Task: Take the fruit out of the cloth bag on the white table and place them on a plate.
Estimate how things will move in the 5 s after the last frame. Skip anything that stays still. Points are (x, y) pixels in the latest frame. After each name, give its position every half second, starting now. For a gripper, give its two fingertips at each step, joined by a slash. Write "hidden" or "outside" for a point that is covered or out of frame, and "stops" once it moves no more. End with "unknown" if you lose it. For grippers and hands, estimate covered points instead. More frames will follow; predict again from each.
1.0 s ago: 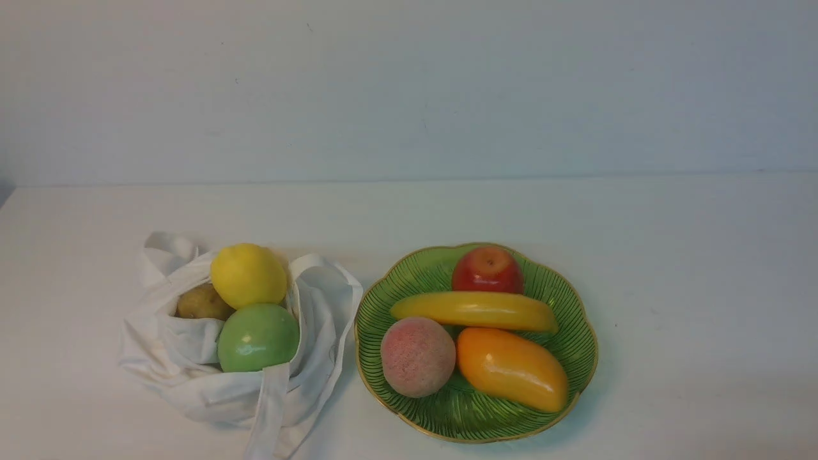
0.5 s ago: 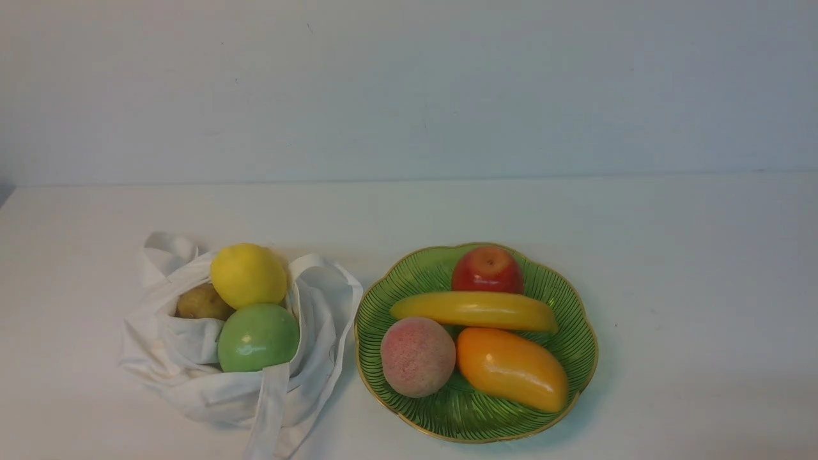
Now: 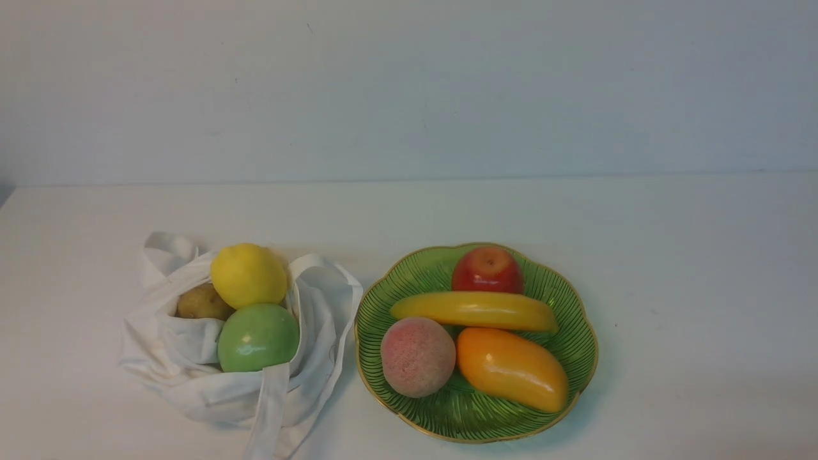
yellow lemon: (249, 276) (249, 276) (249, 276) (249, 276) (249, 276) (250, 277) (249, 273) (239, 250) (284, 248) (365, 260) (407, 273)
robot's left gripper: outside (45, 430)/(45, 430) outside (8, 269)/(8, 269) (159, 226)/(174, 226) (194, 234)/(259, 235) (218, 262)/(279, 263) (215, 247)/(265, 249) (303, 183)/(357, 189) (371, 225)/(419, 235) (372, 245)/(426, 255)

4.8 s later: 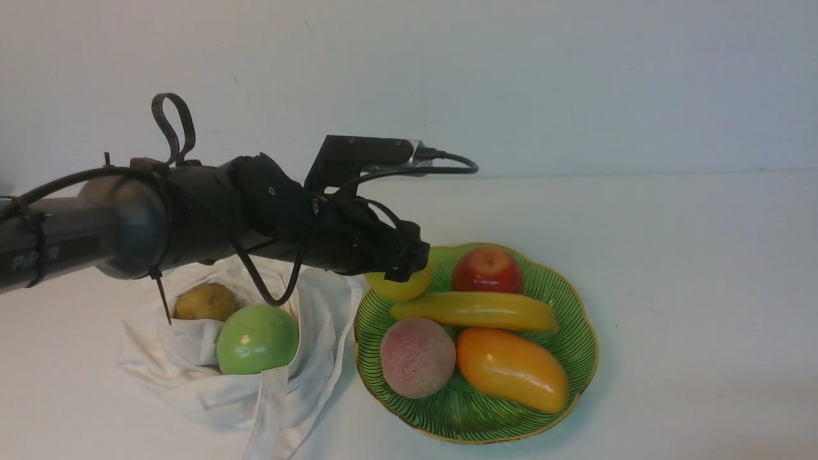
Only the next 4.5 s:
yellow lemon: (396, 271) (424, 275) stops
red apple: (487, 275) (502, 279) stops
robot's left gripper: (375, 250)/(421, 257) (383, 224)/(441, 237) (286, 106)/(289, 107) outside outside (10, 424)/(10, 424) outside stops

